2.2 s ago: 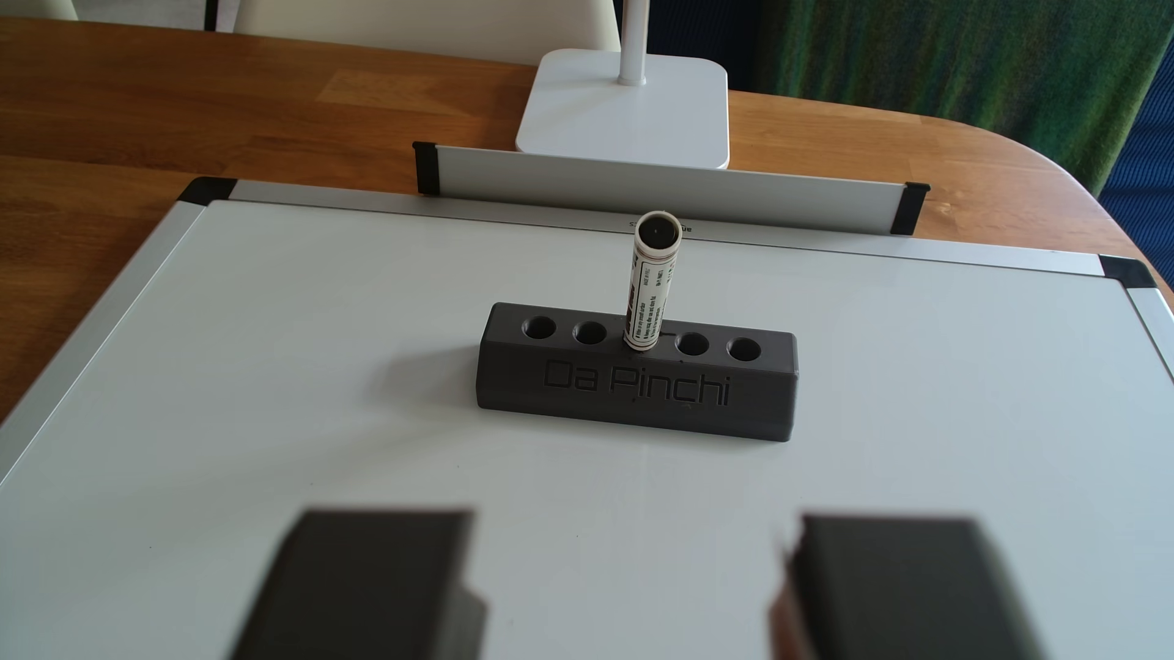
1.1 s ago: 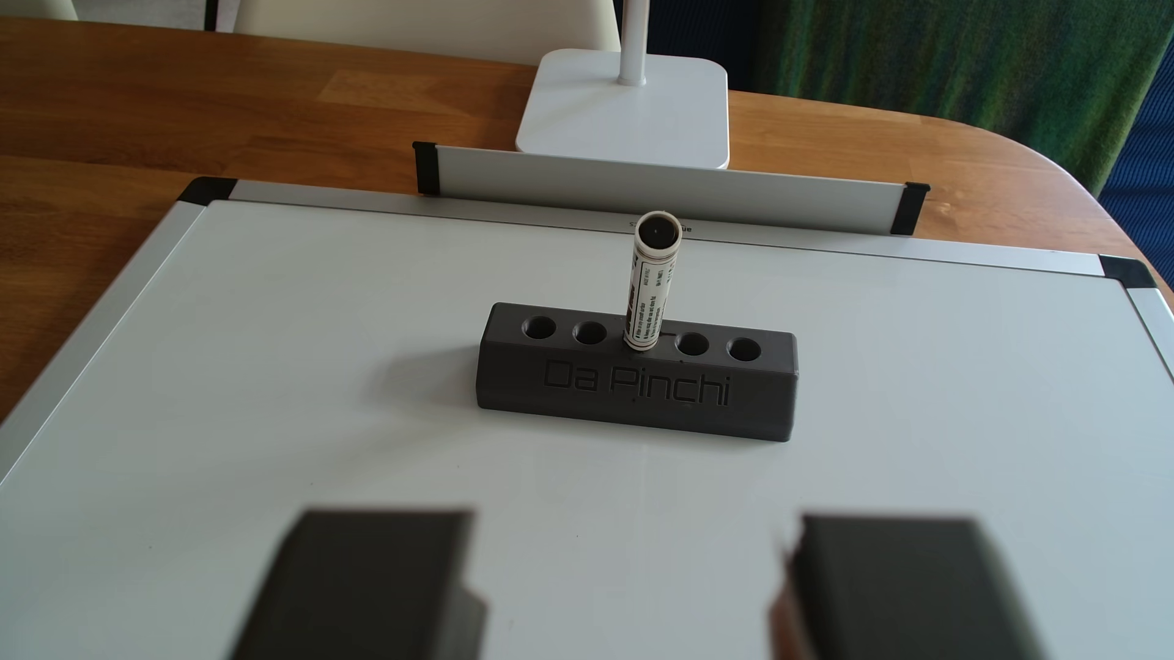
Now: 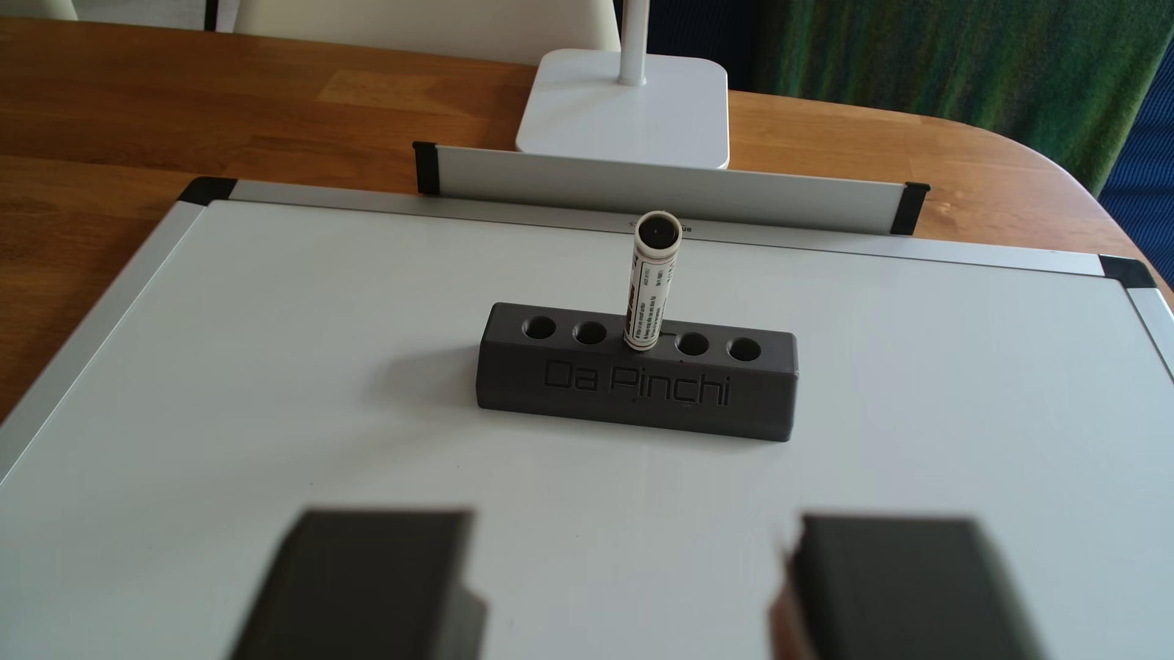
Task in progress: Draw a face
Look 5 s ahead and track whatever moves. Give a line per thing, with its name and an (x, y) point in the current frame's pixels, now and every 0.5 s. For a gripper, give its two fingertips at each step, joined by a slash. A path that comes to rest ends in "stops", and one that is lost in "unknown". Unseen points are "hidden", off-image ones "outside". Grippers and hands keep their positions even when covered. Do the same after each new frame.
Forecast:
whiteboard marker: (649, 282) (649, 282) (648, 442) (650, 484) (638, 521) (613, 547) (619, 557) (593, 542) (565, 512) (569, 490) (578, 490)

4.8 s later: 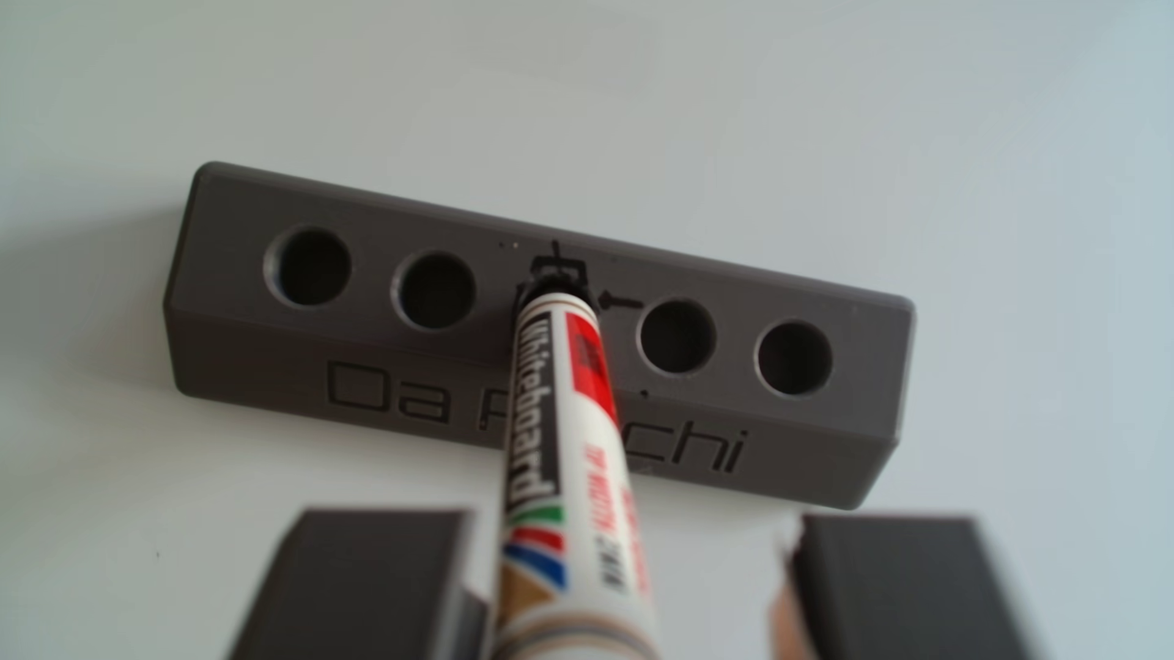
whiteboard marker: (569, 493) (592, 485) (616, 476) (634, 470) (633, 472) (623, 468) (608, 462) (606, 462) (614, 461) (627, 458) (632, 458)
black two-finger gripper: (471, 513)/(802, 517) (471, 513)/(802, 517) (471, 513)/(802, 517) (471, 513)/(802, 517) (471, 513)/(802, 517) (471, 513)/(802, 517) (474, 513)/(799, 517) (488, 513)/(784, 515) (514, 513)/(758, 514) (529, 513)/(738, 514) (531, 513)/(735, 515)

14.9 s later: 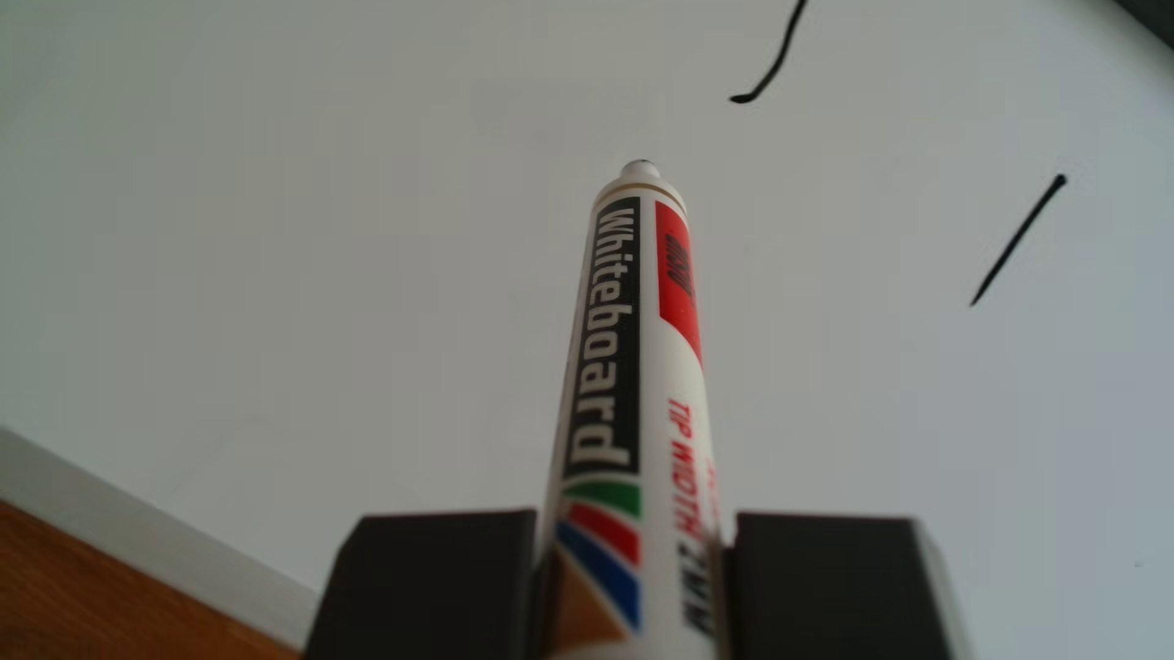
whiteboard marker: (637, 438) (637, 438) (636, 438) (635, 439) (635, 440) (635, 428) (634, 424) stops

